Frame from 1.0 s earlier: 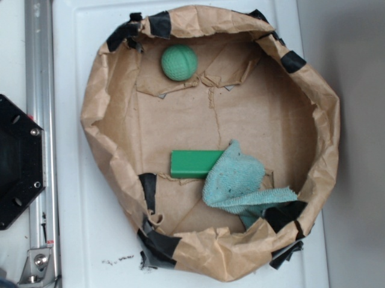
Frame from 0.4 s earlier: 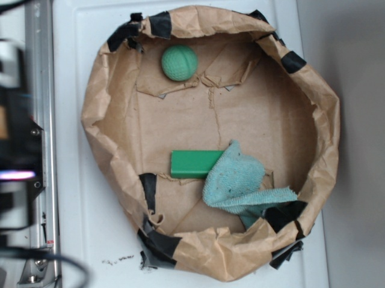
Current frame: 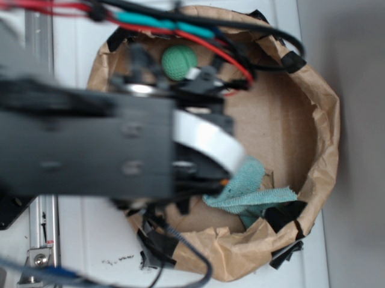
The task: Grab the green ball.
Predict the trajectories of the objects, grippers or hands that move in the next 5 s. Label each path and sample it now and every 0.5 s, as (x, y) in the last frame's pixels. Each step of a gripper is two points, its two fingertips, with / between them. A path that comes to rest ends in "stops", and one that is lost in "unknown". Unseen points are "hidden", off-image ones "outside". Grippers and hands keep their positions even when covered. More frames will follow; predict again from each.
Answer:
robot's right gripper: (198, 114)/(160, 174) (233, 119)/(190, 155) (206, 92)/(161, 122) (204, 74)/(160, 102) (211, 60)/(169, 90) (203, 66)/(169, 88) (196, 67)/(178, 83) (207, 95)/(197, 113) (208, 95)/(195, 118) (198, 78)/(160, 115) (196, 73)/(152, 106)

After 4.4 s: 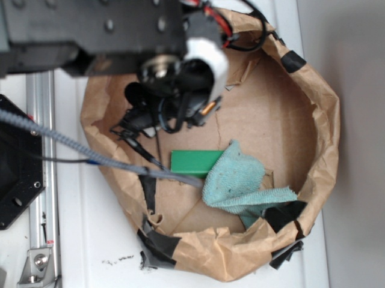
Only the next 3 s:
brown paper bag bin: (211, 143) (210, 140) (209, 137) (208, 134) (208, 136) (209, 139) (210, 142)
robot's right gripper: (200, 88)/(167, 122) (197, 74)/(153, 107) (191, 56)/(149, 90) (208, 40)/(168, 72) (207, 42)/(175, 68) (201, 46)/(177, 66) (197, 65)/(178, 86)

